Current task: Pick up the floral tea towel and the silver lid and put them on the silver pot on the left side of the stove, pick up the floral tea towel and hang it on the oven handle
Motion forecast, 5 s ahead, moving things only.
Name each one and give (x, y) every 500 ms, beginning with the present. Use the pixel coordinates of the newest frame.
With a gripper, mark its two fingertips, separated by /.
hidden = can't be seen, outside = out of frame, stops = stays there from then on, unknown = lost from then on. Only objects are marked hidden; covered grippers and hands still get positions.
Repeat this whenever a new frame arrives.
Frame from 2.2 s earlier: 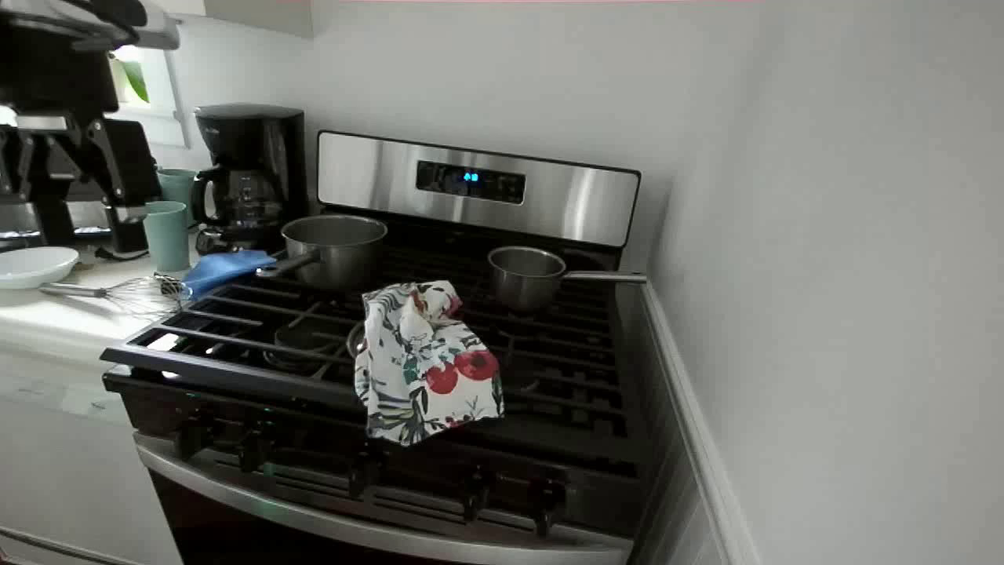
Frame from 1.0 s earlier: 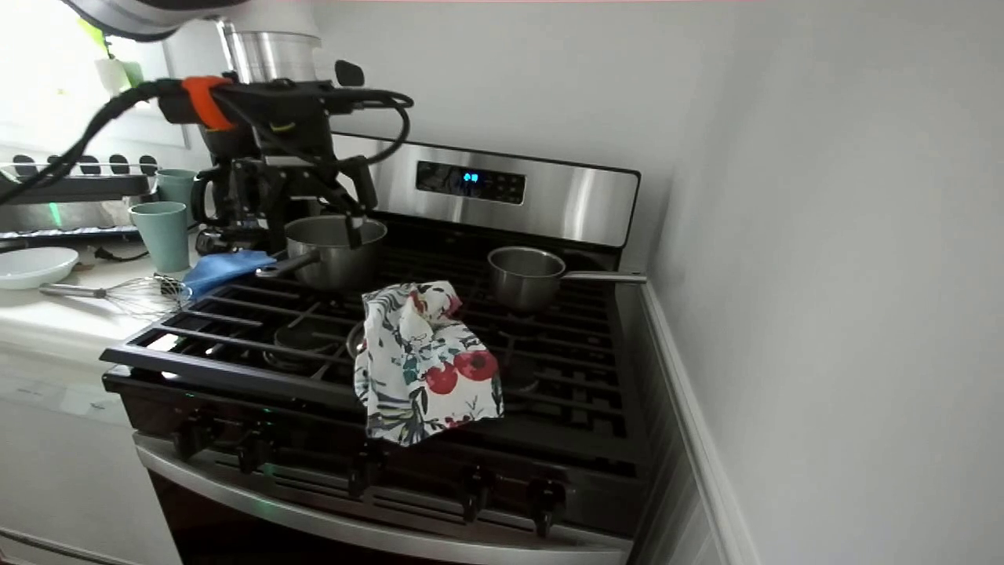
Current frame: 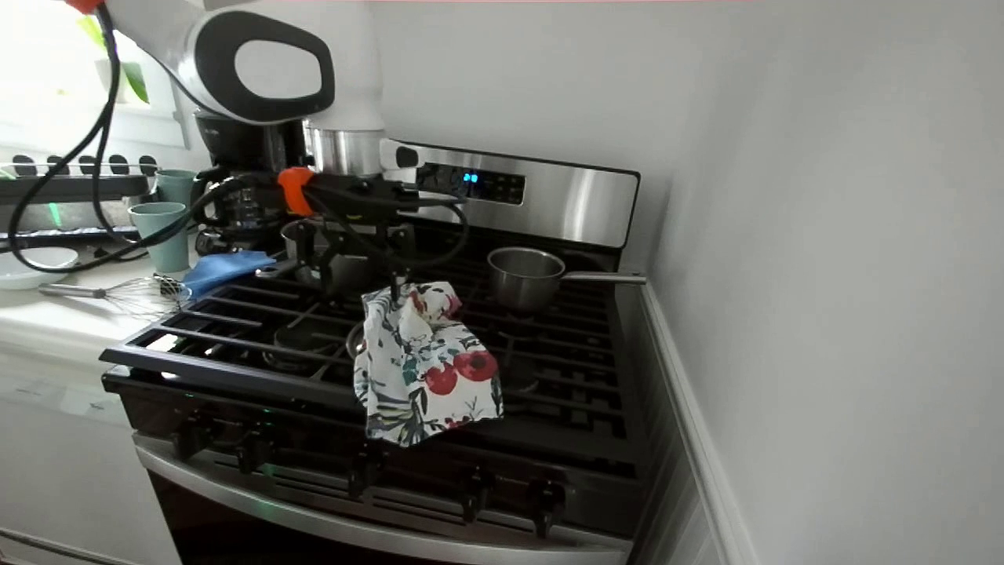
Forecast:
floral tea towel: (425, 364) (425, 364) (425, 364) (425, 366) (424, 365) (421, 353) (415, 328) (407, 300) (382, 264) (361, 243) (359, 243)
silver pot lid: (408, 337) (408, 337) (408, 337) (408, 337) (407, 336) (405, 322) (403, 294) (399, 263) (371, 232) (348, 215) (347, 215)
gripper: (394, 299)/(332, 295) (418, 309)/(360, 305) (421, 320)/(366, 315) (418, 328)/(386, 326) (412, 328)/(401, 327) (415, 326)/(407, 326) (421, 303)/(413, 304) (406, 259)/(397, 259) (363, 205)/(355, 206) (357, 205)/(348, 206) (354, 205)/(346, 206)

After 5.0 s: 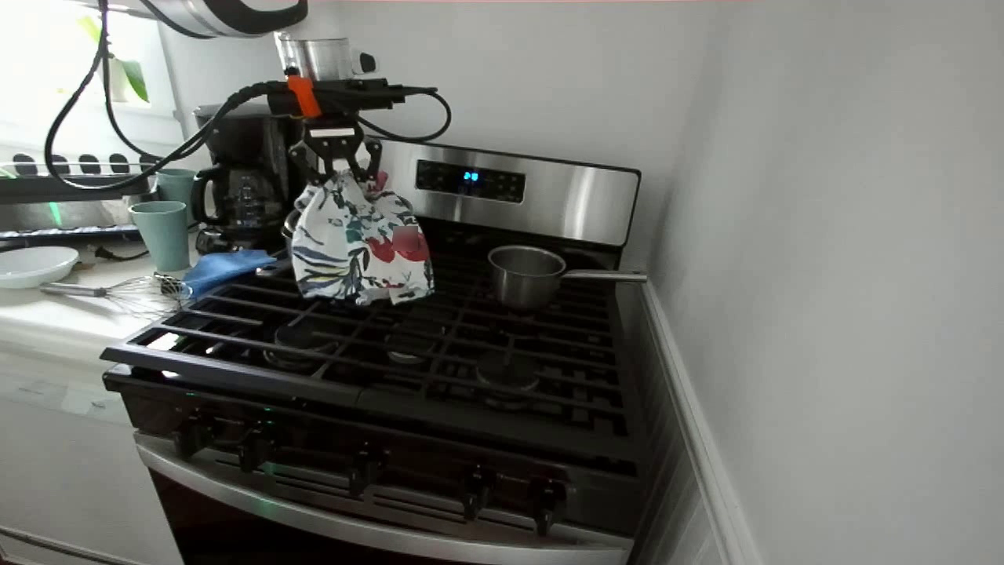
gripper: (354, 205)/(346, 206) (333, 202)/(326, 203) (333, 209)/(327, 211) (336, 209)/(329, 211) (340, 213)/(333, 215) (341, 216)/(335, 218) (338, 214)/(332, 215) (332, 213)/(325, 215) (338, 215)/(331, 216) stops

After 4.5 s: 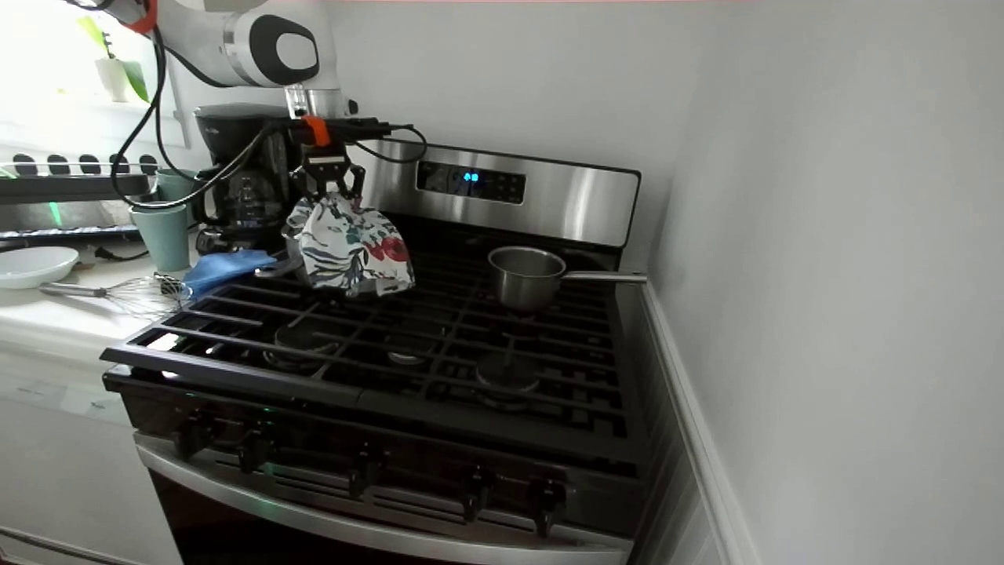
gripper: (340, 219)/(333, 220) (338, 219)/(331, 220) (349, 214)/(322, 217) (359, 199)/(316, 205) (348, 204)/(329, 206) (348, 194)/(327, 197) (344, 193)/(329, 195) (348, 193)/(325, 196) (349, 196)/(325, 199) (338, 202)/(338, 202) (342, 187)/(341, 187)

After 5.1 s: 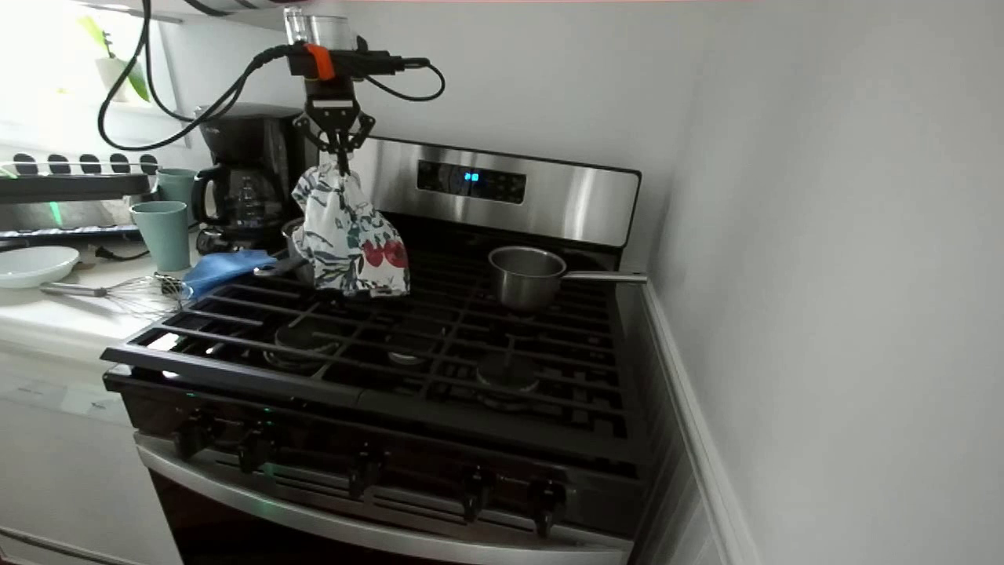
floral tea towel: (348, 234) (363, 204) (325, 228) (285, 259) (255, 345) (238, 423) (237, 451) (241, 468) (256, 482) (270, 496) (277, 501)
gripper: (345, 176)/(345, 176) (357, 128)/(356, 128) (335, 112)/(333, 112) (283, 155)/(282, 155) (250, 231)/(249, 231) (252, 321)/(251, 321) (256, 382)/(254, 382) (254, 387)/(253, 387) (250, 411)/(249, 411) (265, 451)/(264, 451) (275, 465)/(274, 465)

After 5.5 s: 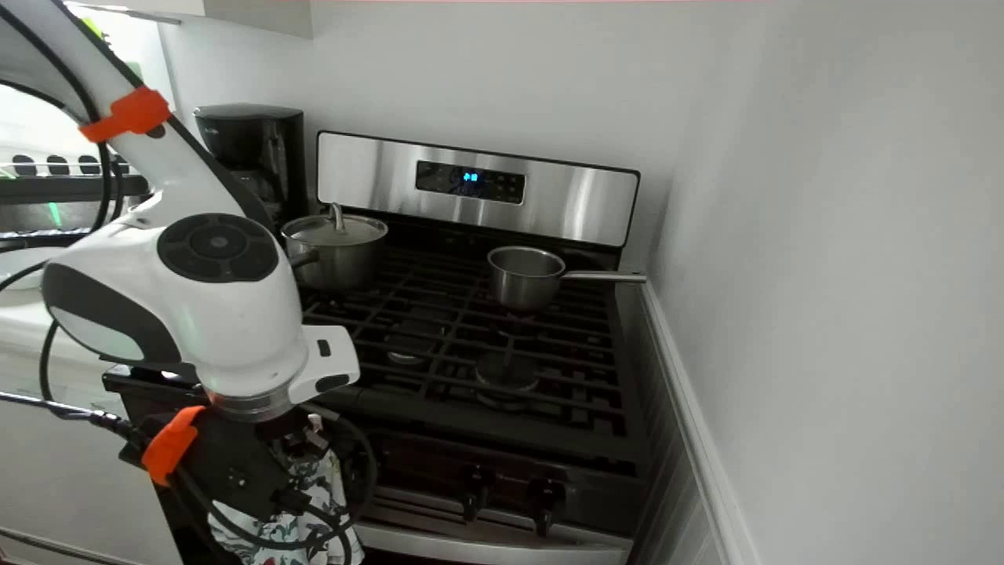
gripper: (287, 464)/(286, 464) (290, 480)/(289, 480) (302, 486)/(301, 486) (303, 495)/(302, 495) (304, 496)/(303, 496) (306, 497)/(303, 496) (305, 496)/(304, 496) (313, 498)/(286, 492) (319, 491)/(300, 488) (340, 494)/(339, 494) (340, 497)/(331, 496)

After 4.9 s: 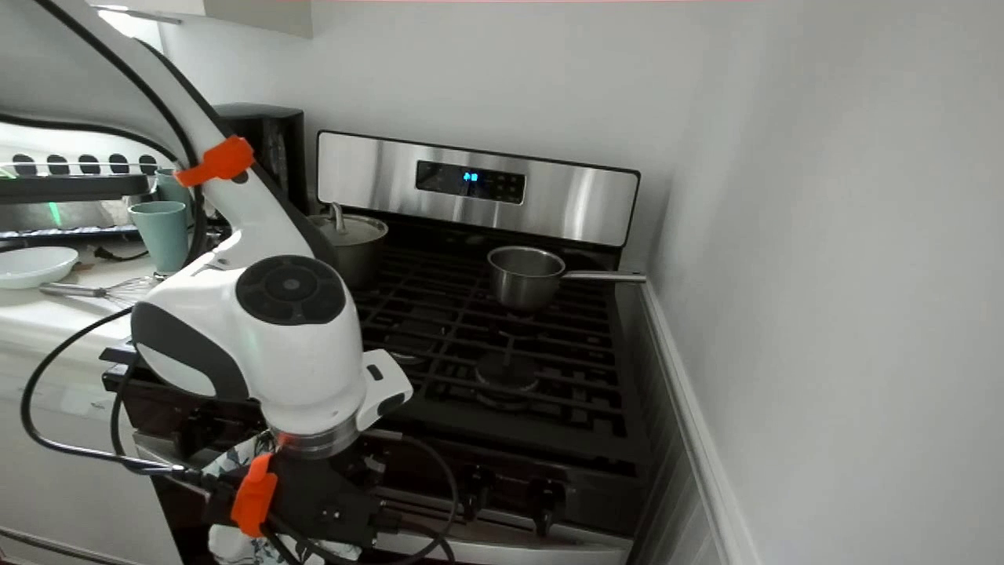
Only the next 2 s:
gripper: (339, 499)/(335, 499) (338, 481)/(302, 472) (315, 442)/(240, 417) (264, 390)/(170, 364) (212, 340)/(101, 312)

